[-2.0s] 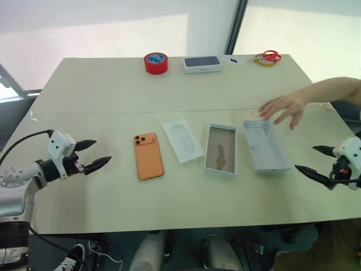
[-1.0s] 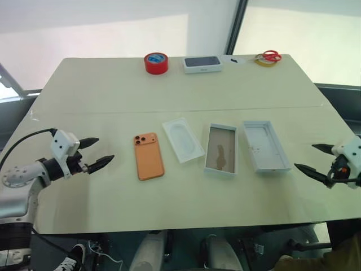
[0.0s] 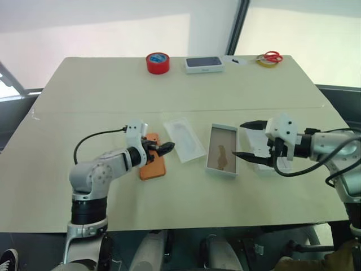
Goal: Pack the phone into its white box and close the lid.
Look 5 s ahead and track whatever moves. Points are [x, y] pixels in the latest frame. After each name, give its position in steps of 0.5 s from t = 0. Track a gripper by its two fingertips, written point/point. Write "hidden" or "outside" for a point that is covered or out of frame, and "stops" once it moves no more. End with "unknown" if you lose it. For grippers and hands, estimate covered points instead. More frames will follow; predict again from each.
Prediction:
white insert tray: [184, 140] [188, 140] [188, 140] [186, 138] [184, 134] [183, 129] [187, 126] [189, 130] [198, 139] [202, 147] [199, 148]
white box base with brown interior: [223, 150] [227, 151] [227, 151] [227, 151] [227, 151] [225, 151] [204, 148] [202, 150] [202, 150] [202, 150] [199, 150]
left gripper: [159, 143]/[175, 144] [180, 142]/[184, 141] [187, 141]/[191, 138] [180, 146]/[182, 144] [174, 143]/[175, 142] [171, 138]/[172, 137] [174, 135]/[175, 134] [176, 138]/[177, 137] [185, 145]/[187, 145] [189, 148]/[192, 147] [159, 135]/[168, 142]
right gripper: [240, 125]/[232, 152] [240, 128]/[232, 154] [240, 129]/[232, 154] [240, 130]/[232, 156] [232, 143]/[227, 165] [217, 168]/[215, 182] [198, 168]/[196, 173] [208, 162]/[207, 181] [233, 149]/[227, 169] [237, 142]/[230, 163] [207, 144]/[204, 152]

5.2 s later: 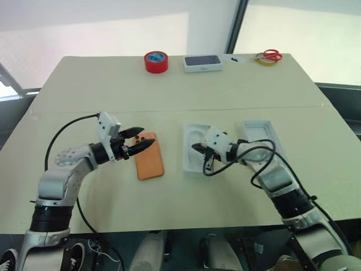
orange phone: [148, 156] [147, 157] [146, 157] [145, 157] [148, 155] [150, 153] [150, 151] [148, 147] [149, 135] [153, 136] [155, 136]
left gripper: [144, 129]/[155, 139] [136, 138]/[144, 145] [133, 148]/[137, 149] [133, 155]/[137, 151] [140, 155]/[146, 151] [146, 155]/[154, 150] [150, 156]/[157, 152] [150, 154]/[153, 151] [152, 142]/[155, 140] [155, 143]/[158, 141] [158, 144]/[160, 142]
right gripper: [192, 146]/[191, 147] [180, 148]/[179, 149] [168, 147]/[167, 148] [160, 149]/[159, 150] [161, 149]/[160, 150] [162, 149]/[161, 151] [161, 149]/[161, 151] [166, 150]/[165, 156] [186, 156]/[187, 181] [189, 163]/[189, 178] [191, 168]/[190, 174]

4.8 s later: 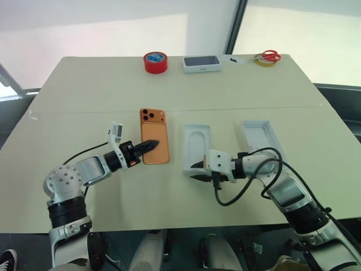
orange phone: [155, 136] [157, 136] [163, 134] [172, 139] [182, 147] [181, 148] [184, 148] [206, 148] [226, 148] stops
white insert tray: [198, 148] [193, 148] [180, 147] [180, 148] [180, 148] [180, 148] [185, 148] [207, 148] [227, 148] stops
white box base with brown interior: [198, 150] [193, 150] [180, 149] [180, 151] [180, 151] [180, 151] [185, 151] [207, 151] [227, 151] stops
white box lid with phone picture: [265, 146] [265, 146] [265, 146] [265, 146] [265, 146] [265, 146] [266, 147] [271, 149] [275, 151] [269, 148] [271, 148]
left gripper: [157, 144]/[160, 142] [160, 143]/[162, 141] [166, 142]/[168, 140] [173, 145]/[176, 142] [179, 146]/[185, 141] [167, 147]/[171, 144] [164, 151]/[165, 150] [188, 152]/[189, 151] [210, 155]/[211, 154] [200, 147]/[206, 154] [172, 132]/[180, 154]
right gripper: [190, 167]/[190, 177] [188, 169]/[187, 172] [178, 162]/[177, 170] [199, 144]/[195, 166] [208, 137]/[202, 158] [206, 140]/[201, 156] [207, 148]/[206, 150] [225, 151]/[224, 153] [242, 152]/[241, 155] [240, 141]/[235, 154] [259, 139]/[245, 148]

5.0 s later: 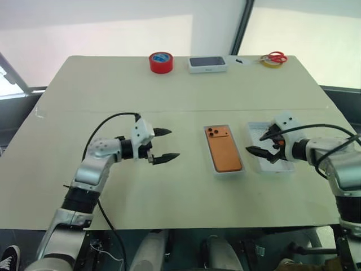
orange phone: [223, 148] [218, 148] [216, 147] [216, 147] [215, 147] [215, 147] [217, 147] [227, 146] [232, 146] hidden hidden
white insert tray: [224, 149] [218, 148] [217, 148] [216, 148] [215, 148] [215, 148] [217, 148] [228, 146] hidden hidden hidden
white box base with brown interior: [224, 151] [218, 150] [217, 150] [216, 150] [215, 150] [215, 150] [217, 149] [228, 148] [232, 148] stops
white box lid with phone picture: [271, 148] [265, 146] [263, 145] [261, 142] [239, 140] [209, 144] [194, 145] [209, 142] [222, 142] [229, 144] [232, 145]
left gripper: [172, 132]/[180, 154] [162, 141]/[168, 166] [160, 144]/[167, 170] [160, 144]/[167, 169] [165, 146]/[171, 163] [176, 151]/[179, 156] [187, 155]/[188, 152] [202, 150]/[203, 148] [212, 148]/[213, 146] [209, 155]/[209, 153] [214, 158]/[215, 157]
right gripper: [259, 139]/[245, 148] [252, 130]/[238, 154] [243, 145]/[235, 150] [240, 144]/[237, 145] [224, 142]/[223, 143] [200, 146]/[199, 147] [187, 146]/[185, 147] [197, 140]/[196, 141] [219, 135]/[217, 136] [238, 131]/[228, 137] [249, 124]/[235, 136]

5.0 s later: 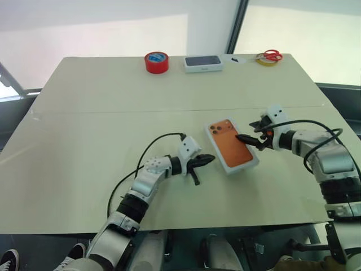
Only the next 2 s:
left gripper: [214, 158]/[215, 157] [217, 156]/[218, 155] [223, 142]/[224, 141] [226, 145]/[227, 143] [201, 127]/[213, 142]
right gripper: [249, 124]/[235, 136] [251, 127]/[239, 141] [239, 129]/[232, 137] [234, 149]/[232, 151] [234, 138]/[232, 139]

